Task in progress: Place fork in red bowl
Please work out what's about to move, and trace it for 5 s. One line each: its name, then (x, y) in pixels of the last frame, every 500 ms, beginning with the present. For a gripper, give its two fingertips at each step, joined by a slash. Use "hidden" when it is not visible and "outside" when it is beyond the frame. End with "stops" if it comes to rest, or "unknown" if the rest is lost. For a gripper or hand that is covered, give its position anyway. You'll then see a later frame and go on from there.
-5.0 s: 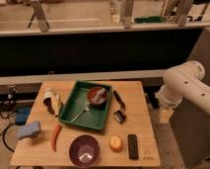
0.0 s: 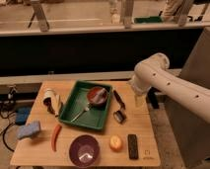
robot's right gripper: (135, 105)/(124, 84) (129, 104)/(118, 84) (125, 103)/(113, 84) (123, 102)/(111, 83) (120, 100)/(108, 82) (116, 98)/(104, 81) (113, 96)/(100, 80) (112, 96)/(98, 81) (114, 95)/(100, 80) (112, 94)/(97, 80) (100, 94)/(82, 81)

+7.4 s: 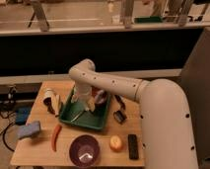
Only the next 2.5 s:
robot's right gripper: (90, 110)/(70, 103) (88, 110)/(70, 103) (89, 113)/(72, 105) (89, 115)/(73, 106) (86, 116)/(75, 110) (81, 114)/(79, 113)

